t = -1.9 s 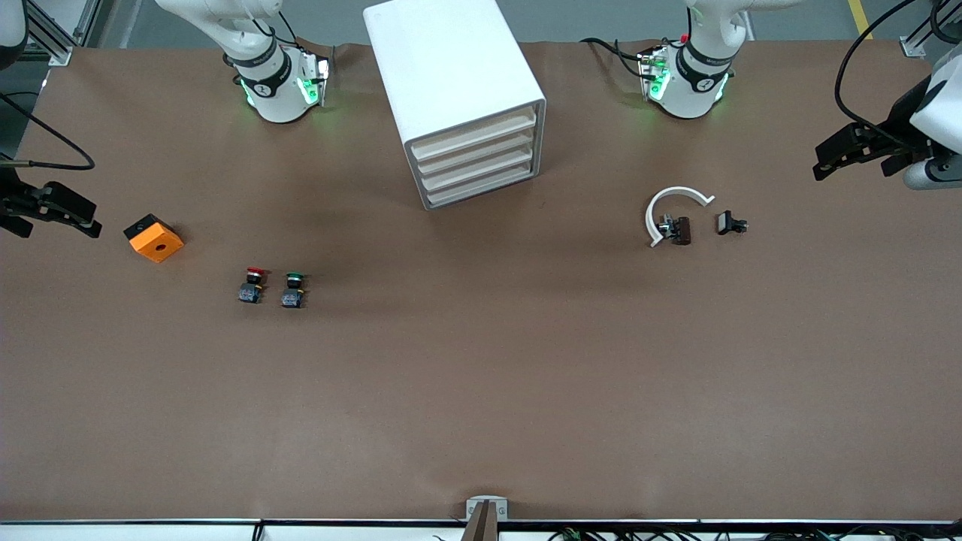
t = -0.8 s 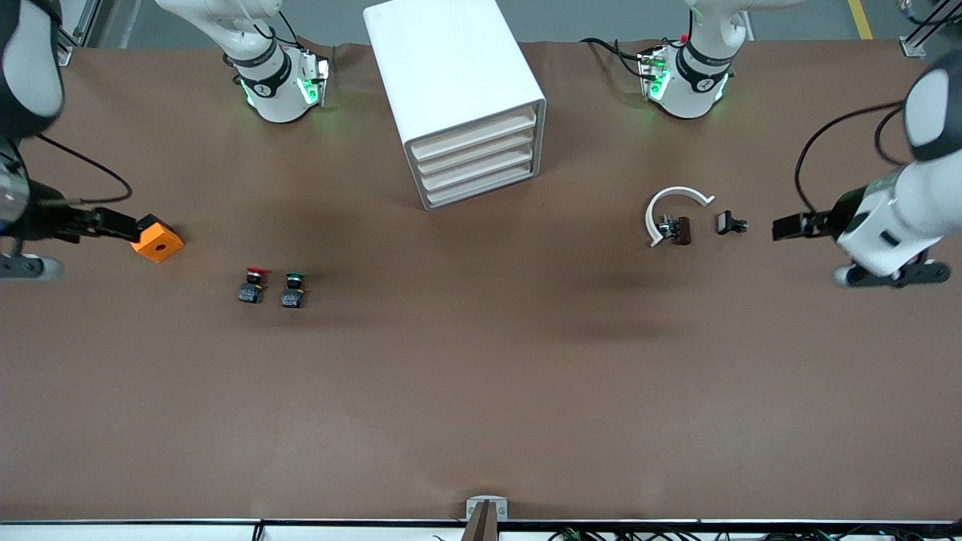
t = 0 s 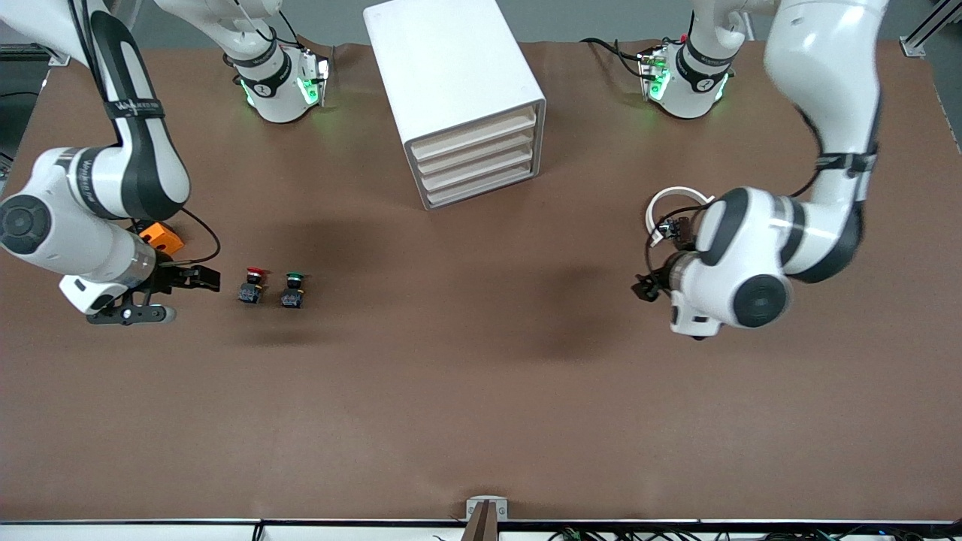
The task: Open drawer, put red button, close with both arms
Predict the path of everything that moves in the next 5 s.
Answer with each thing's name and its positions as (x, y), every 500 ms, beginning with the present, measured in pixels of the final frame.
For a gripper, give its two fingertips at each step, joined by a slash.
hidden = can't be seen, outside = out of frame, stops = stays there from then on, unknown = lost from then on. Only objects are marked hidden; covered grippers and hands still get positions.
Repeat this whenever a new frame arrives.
red push button: (253, 286) (253, 286) (253, 286) (250, 286) (246, 288) (220, 285) (243, 260) (307, 226) (389, 205) (471, 184) hidden
white cabinet drawer: (460, 114) (460, 114) (460, 114) (460, 114) (460, 114) (460, 114) (466, 127) (474, 146) (478, 156) (481, 165) (481, 165)
robot's left gripper: (638, 277)/(673, 249) (587, 265)/(602, 226) (541, 222)/(551, 187) (499, 192)/(501, 162) (488, 173)/(487, 153) (480, 159)/(479, 145) (483, 160)/(482, 156) (498, 193)/(497, 188) (505, 209)/(504, 204) (522, 235)/(518, 210) (569, 287)/(569, 248)
robot's right gripper: (170, 289)/(215, 287) (199, 289)/(239, 292) (219, 293)/(256, 296) (231, 292)/(255, 294) (235, 294)/(251, 295) (207, 296)/(224, 297) (213, 274)/(234, 278) (292, 230)/(312, 239) (389, 187)/(405, 201) (450, 182)/(461, 198) (464, 182)/(475, 197)

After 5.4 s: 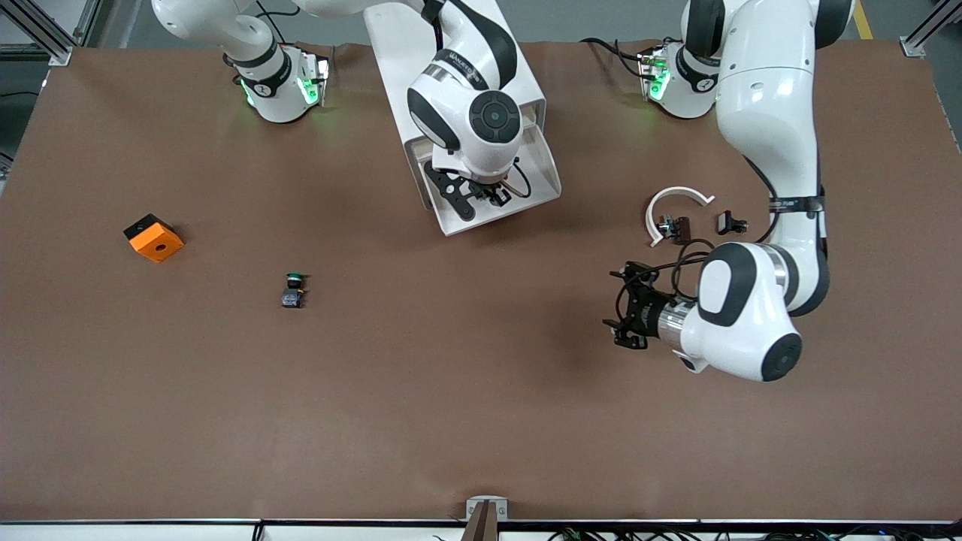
white cabinet drawer: (481, 165) (481, 165) (481, 165) (481, 165) (481, 165) (468, 134) (461, 117) stops
robot's left gripper: (605, 319)/(612, 275) (618, 322)/(647, 287) (605, 313)/(645, 295) (536, 287)/(575, 275) (483, 236)/(521, 226) (468, 208)/(505, 197) (460, 176)/(497, 167) (464, 181)/(501, 171) (527, 269)/(568, 254) (637, 327)/(682, 309) (733, 296)/(785, 279)
robot's right gripper: (474, 180)/(485, 194) (469, 172)/(493, 201) (427, 157)/(458, 194) (298, 150)/(346, 177) (171, 161)/(225, 169) (79, 176)/(136, 177) (56, 172)/(118, 173) stops

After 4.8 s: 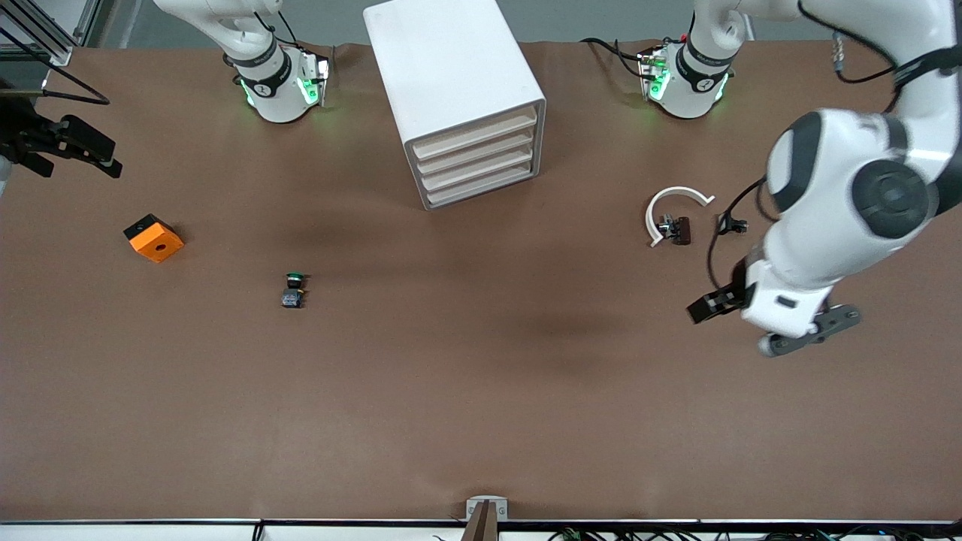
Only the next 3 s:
robot's left gripper: (695, 319)/(743, 299) (765, 256)/(821, 243) (785, 210)/(844, 203) (778, 190)/(837, 183) (799, 191)/(860, 183) (799, 190)/(860, 184) (805, 191)/(868, 184)

